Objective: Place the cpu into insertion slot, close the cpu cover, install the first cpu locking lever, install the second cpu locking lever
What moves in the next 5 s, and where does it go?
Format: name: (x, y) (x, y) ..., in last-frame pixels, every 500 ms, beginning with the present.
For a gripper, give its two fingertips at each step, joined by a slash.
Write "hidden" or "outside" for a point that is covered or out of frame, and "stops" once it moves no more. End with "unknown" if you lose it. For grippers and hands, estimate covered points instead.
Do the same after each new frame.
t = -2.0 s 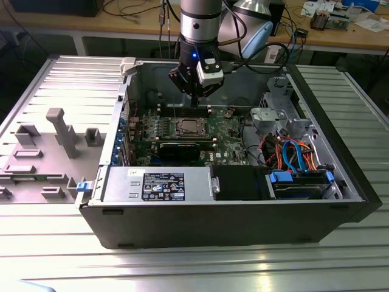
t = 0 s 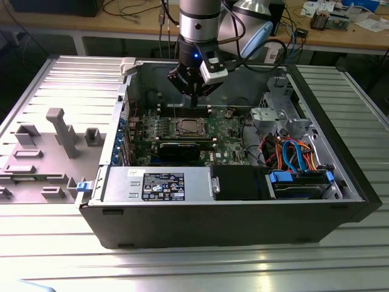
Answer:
gripper: (194, 107)/(194, 107) (192, 107)/(192, 107) (192, 107)/(192, 107) (192, 107)/(192, 107) (192, 107)/(192, 107) (192, 106)/(192, 106) (192, 106)/(192, 106) (189, 106)/(188, 106) (184, 106)/(184, 106) (180, 106)/(180, 106) (179, 106)/(179, 106)

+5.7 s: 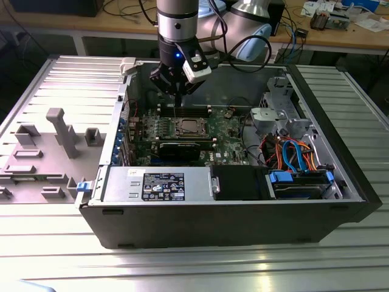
gripper: (178, 106)/(178, 106) (178, 106)/(178, 106) (178, 106)/(178, 106) (177, 106)/(176, 106) (174, 106)/(173, 106) (172, 106)/(172, 106) (170, 106)/(169, 106) stops

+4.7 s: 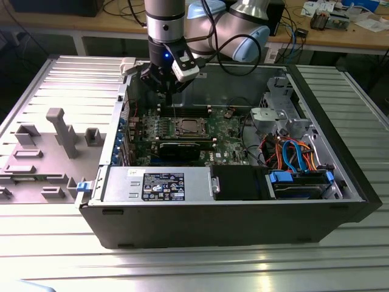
metal CPU locking lever: (174, 108) (174, 108) (174, 108) (175, 108) (177, 108) (183, 110) (186, 111) stops
gripper: (169, 104)/(169, 104) (169, 104)/(169, 104) (169, 103)/(169, 103) (171, 102)/(170, 102) (175, 103)/(174, 103) (177, 103)/(177, 103) (179, 103)/(179, 103) stops

